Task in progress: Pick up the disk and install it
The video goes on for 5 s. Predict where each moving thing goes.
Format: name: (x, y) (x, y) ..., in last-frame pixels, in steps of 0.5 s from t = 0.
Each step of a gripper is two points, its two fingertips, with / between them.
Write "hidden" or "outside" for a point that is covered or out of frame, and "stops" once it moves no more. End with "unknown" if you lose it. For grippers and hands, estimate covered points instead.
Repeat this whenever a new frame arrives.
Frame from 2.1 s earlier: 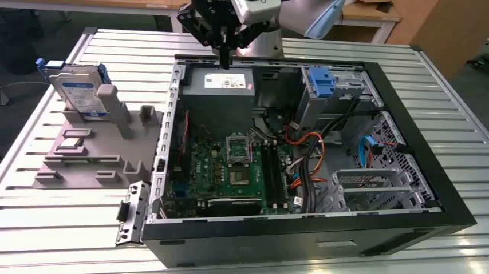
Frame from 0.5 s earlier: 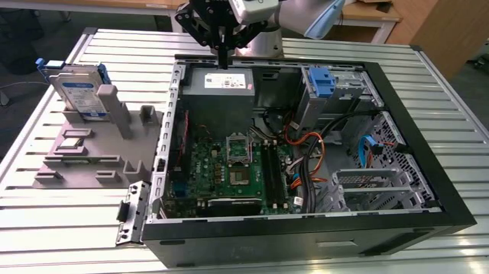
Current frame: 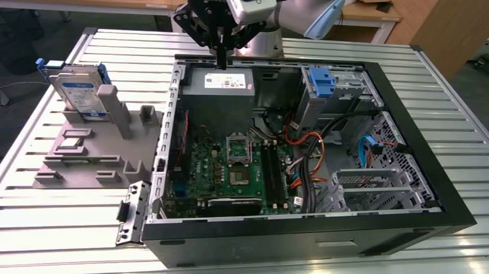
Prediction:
black robot gripper: (221, 68)/(223, 68) (221, 68)/(223, 68) (218, 68)/(221, 68) (214, 68)/(216, 68) (208, 68)/(210, 68) (201, 68)/(203, 68) (199, 68)/(201, 68) (199, 68)/(201, 68) (199, 68)/(201, 68) (197, 68)/(199, 68) (195, 68)/(197, 68)

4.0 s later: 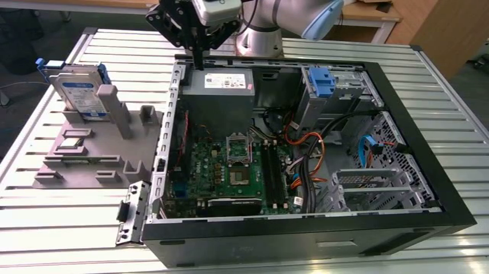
black robot gripper: (199, 68)/(201, 68) (197, 68)/(199, 68) (195, 68)/(197, 68) (193, 68)/(195, 68) (191, 68)/(193, 68) (190, 68)/(192, 68) (190, 68)/(192, 68) (190, 68)/(192, 68) (188, 68)/(190, 68) (183, 68)/(185, 68) (178, 68)/(180, 68)

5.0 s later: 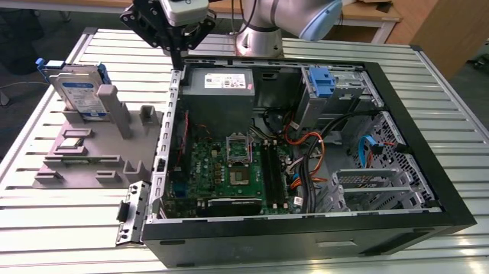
black robot gripper: (178, 68)/(180, 68) (177, 68)/(179, 68) (175, 68)/(177, 68) (173, 68)/(176, 68) (172, 68)/(174, 68) (171, 69)/(173, 69) (169, 69)/(171, 69) (168, 69)/(170, 69) (166, 69)/(169, 69) stops

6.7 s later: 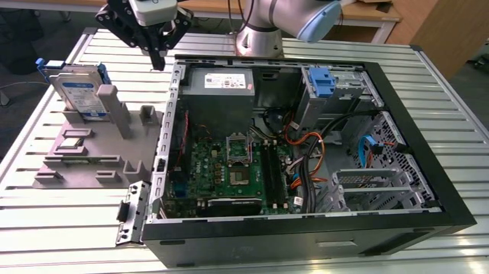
black robot gripper: (158, 69)/(160, 69) (156, 69)/(158, 69) (153, 69)/(155, 69) (150, 69)/(152, 69) (145, 69)/(147, 69) (143, 69)/(145, 69) (142, 69)/(144, 69) stops

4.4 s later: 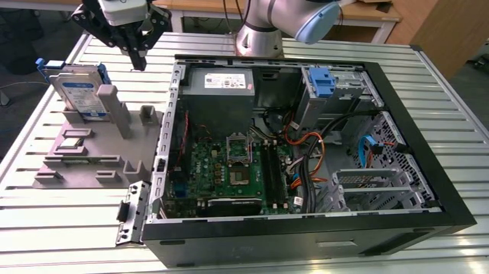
black robot gripper: (139, 69)/(141, 69) (139, 69)/(141, 69) (138, 69)/(140, 69) (133, 69)/(135, 69) (128, 69)/(130, 69) (124, 69)/(126, 69) (121, 69)/(124, 69) (121, 69)/(123, 69) (118, 69)/(121, 69) (114, 69)/(116, 69) (113, 69)/(116, 69)

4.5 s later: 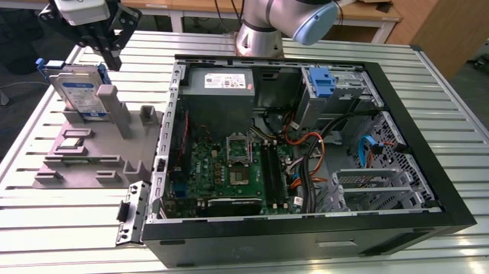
black robot gripper: (114, 69)/(116, 69) (113, 69)/(116, 69) (113, 69)/(115, 69) (112, 69)/(114, 69) (111, 69)/(114, 69) (111, 69)/(113, 69) (109, 69)/(111, 69) (106, 70)/(108, 70) (102, 70)/(105, 70) (99, 70)/(101, 70) (94, 70)/(96, 70)

